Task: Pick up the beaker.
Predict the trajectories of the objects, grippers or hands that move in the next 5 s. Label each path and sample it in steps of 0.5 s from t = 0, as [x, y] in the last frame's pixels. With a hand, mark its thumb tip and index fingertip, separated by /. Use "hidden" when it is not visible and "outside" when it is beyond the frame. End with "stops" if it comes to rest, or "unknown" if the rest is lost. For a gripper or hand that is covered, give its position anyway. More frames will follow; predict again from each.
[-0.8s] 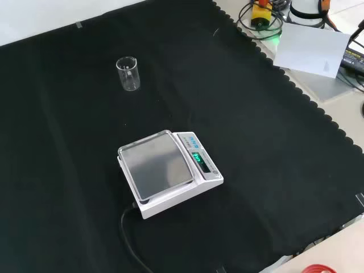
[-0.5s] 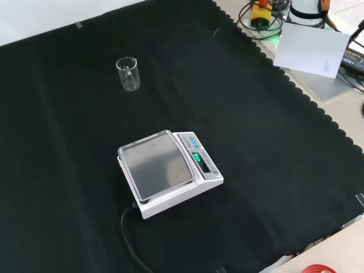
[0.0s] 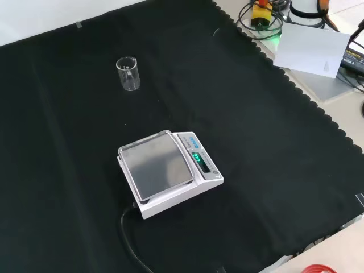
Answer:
white five-fingered robot hand: outside outside outside [194, 6]/[155, 0] [172, 21]/[131, 8] [150, 37]/[107, 17] [142, 50]/[100, 26] [143, 61]/[104, 36] [142, 72]/[104, 47] [140, 81]/[102, 59] [137, 86]/[104, 69]

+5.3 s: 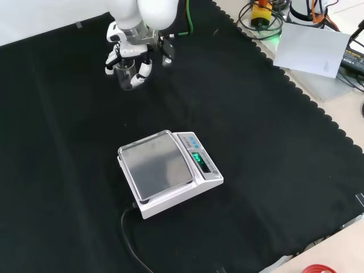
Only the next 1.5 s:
clear glass beaker: [126, 73] [123, 68] [119, 64] [117, 61]
white five-fingered robot hand: [133, 84]/[109, 72] [129, 79]/[107, 66] [125, 75]/[104, 60] [122, 72]/[102, 56]

